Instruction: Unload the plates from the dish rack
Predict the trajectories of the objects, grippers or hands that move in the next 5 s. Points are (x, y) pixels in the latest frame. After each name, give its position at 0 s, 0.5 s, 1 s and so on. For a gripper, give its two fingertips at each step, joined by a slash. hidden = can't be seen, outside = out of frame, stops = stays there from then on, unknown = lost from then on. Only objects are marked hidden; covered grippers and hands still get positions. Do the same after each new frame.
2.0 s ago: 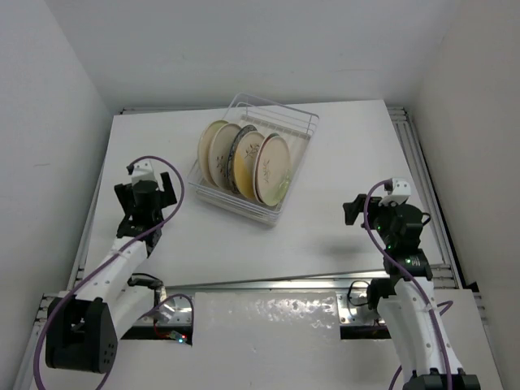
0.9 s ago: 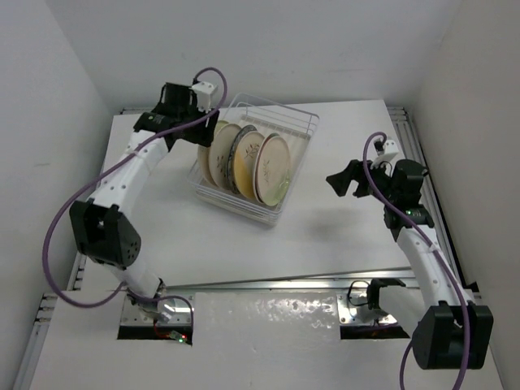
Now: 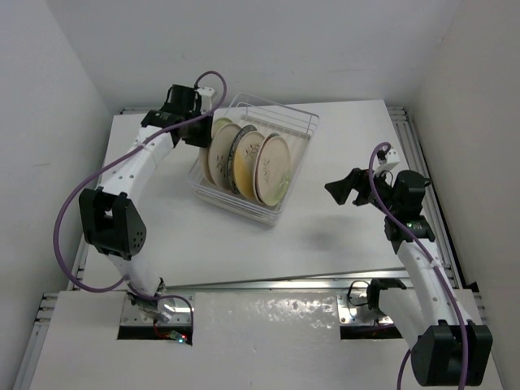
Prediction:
cream and green plate: (216, 151) (202, 106) (161, 91) (160, 126) (159, 142) (159, 147) stops
cream and pink plate: (226, 156) (226, 156) (226, 156) (226, 156) (226, 156) (226, 156) (226, 156) (226, 156) (226, 156) (225, 150) (204, 96)
robot's left gripper: (208, 141)/(210, 142) (192, 99)/(194, 100) (147, 88)/(150, 88) (145, 127)/(146, 126) (142, 152)/(144, 148) (127, 160)/(137, 146) (150, 101)/(169, 100) (202, 122)/(219, 131) (214, 145)/(219, 147) (216, 134)/(218, 135) (195, 77)/(197, 77)
robot's right gripper: (327, 184)/(347, 181) (327, 182)/(347, 178) (327, 173)/(346, 171) (327, 168)/(345, 168) (318, 160)/(336, 159) (315, 163)/(334, 162) (318, 170)/(338, 168) (316, 181)/(337, 178) (318, 187)/(339, 185) stops

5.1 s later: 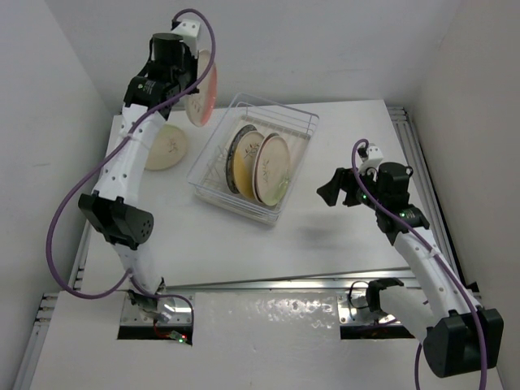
cream and pink plate: (201, 88) (157, 102) (160, 129) (160, 128) (160, 133) (160, 144) stops
robot's left gripper: (188, 77)/(191, 77) (140, 92)/(142, 91) (142, 123)/(144, 122) (143, 122)/(144, 122) (143, 129)/(145, 128) (129, 145)/(141, 139) (130, 149)/(143, 143) (185, 79)/(206, 87) (232, 124)/(248, 136) (235, 134)/(242, 139) (235, 124)/(242, 129)
robot's right gripper: (319, 189)/(340, 186) (316, 184)/(336, 181) (313, 172)/(332, 171) (311, 165)/(331, 163) (311, 168)/(330, 166) (310, 168)/(330, 166) (311, 169)/(331, 167) (318, 170)/(339, 171) (319, 189)/(340, 189) (320, 194)/(342, 193) (320, 196)/(342, 195)

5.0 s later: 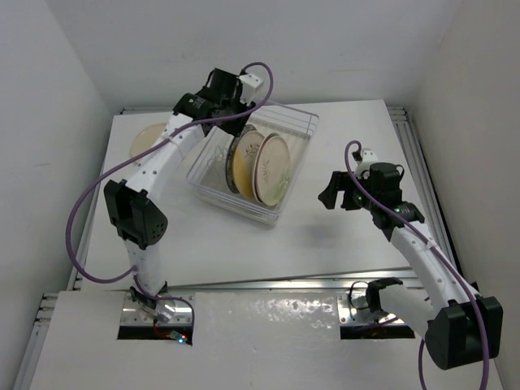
blue floral plate: (242, 159) (241, 158) (241, 158) (236, 131) (183, 129) (123, 168) (143, 210) (154, 211) stops
robot's left gripper: (235, 124)/(242, 129) (235, 131)/(240, 134) (235, 139)/(237, 140) (232, 96)/(233, 97) (193, 83)/(195, 84) (108, 158)/(109, 158) (130, 195)/(131, 195) (133, 200)/(136, 199) (129, 207)/(138, 204) (108, 165)/(126, 164) (220, 124)/(237, 133)
robot's right gripper: (320, 196)/(342, 195) (320, 197)/(342, 195) (320, 197)/(342, 195) (320, 197)/(342, 195) (317, 193)/(338, 190) (305, 162)/(323, 156) (301, 153)/(318, 149) (299, 157)/(316, 154) (300, 154)/(318, 151) (304, 153)/(324, 151) (310, 161)/(332, 159)

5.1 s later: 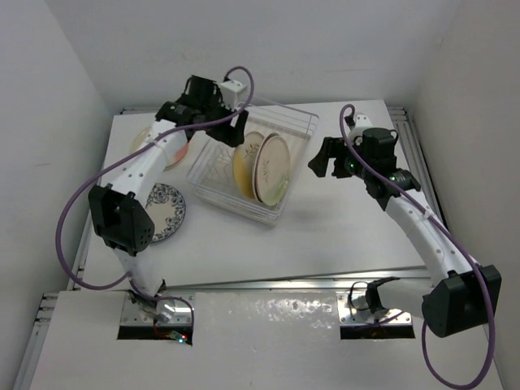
cream and yellow plate: (250, 165) (250, 164) (248, 153) (231, 115) (129, 94) (152, 125) (159, 132) (159, 140) (158, 145) stops
robot's left gripper: (226, 131)/(243, 140) (240, 150)/(244, 152) (244, 138)/(246, 139) (225, 97)/(227, 98) (110, 80)/(112, 80) (140, 119)/(141, 118) (141, 124)/(142, 123) (133, 140)/(142, 134) (132, 153)/(145, 148) (134, 150)/(148, 147) (126, 134)/(145, 131)
robot's right gripper: (311, 163)/(333, 162) (312, 172)/(334, 170) (305, 178)/(324, 178) (306, 179)/(327, 178) (306, 178)/(326, 178) (304, 178)/(324, 178) (304, 168)/(323, 169) (301, 168)/(320, 169) (301, 168)/(320, 169) (301, 168)/(320, 169) (305, 171)/(325, 172)

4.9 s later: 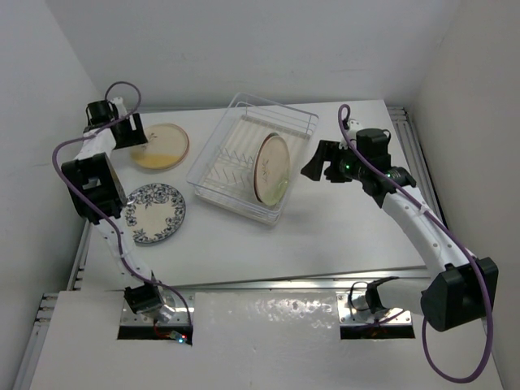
red and teal plate: (267, 167) (267, 167) (267, 167) (267, 167) (267, 167) (267, 167) (267, 166) (267, 164) (266, 161) (263, 141) (260, 126)
robot's left gripper: (129, 144)/(148, 140) (210, 64)/(231, 73) (263, 125)/(275, 135) (261, 136)/(267, 141) (264, 136)/(269, 140) (261, 136)/(265, 139) (261, 145)/(266, 151) (264, 148)/(267, 151) (266, 137)/(268, 139) (263, 115)/(263, 115) (259, 100)/(260, 100)
robot's right gripper: (303, 170)/(323, 171) (313, 180)/(335, 181) (321, 191)/(344, 191) (322, 196)/(345, 196) (322, 196)/(346, 196) stops

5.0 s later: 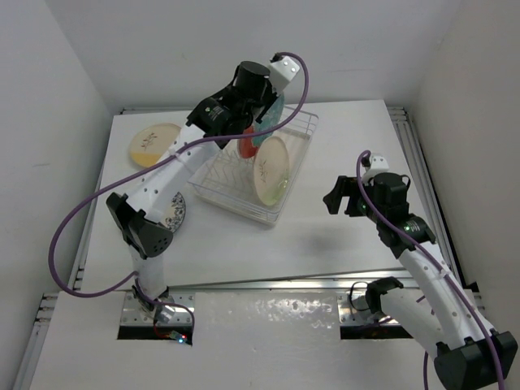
red and teal plate: (260, 124) (231, 104) (179, 93) (120, 140) (138, 185) (146, 201) (153, 213) (158, 216) stops
robot's left gripper: (259, 98)/(260, 99) (246, 73)/(246, 74) (164, 61)/(164, 61) (92, 122)/(93, 122) (116, 165)/(116, 165) (129, 186)/(129, 186) (128, 202)/(136, 202) (130, 213)/(141, 214) (113, 172)/(126, 173) (237, 109)/(253, 122) (260, 144)/(273, 154)
robot's right gripper: (326, 197)/(349, 197) (321, 194)/(345, 193) (309, 189)/(330, 187) (303, 187)/(323, 184) (302, 188)/(322, 186) (302, 189)/(322, 186) (303, 186)/(323, 184) (305, 181)/(325, 181) (307, 180)/(328, 181) (319, 180)/(344, 182) (325, 196)/(350, 199)

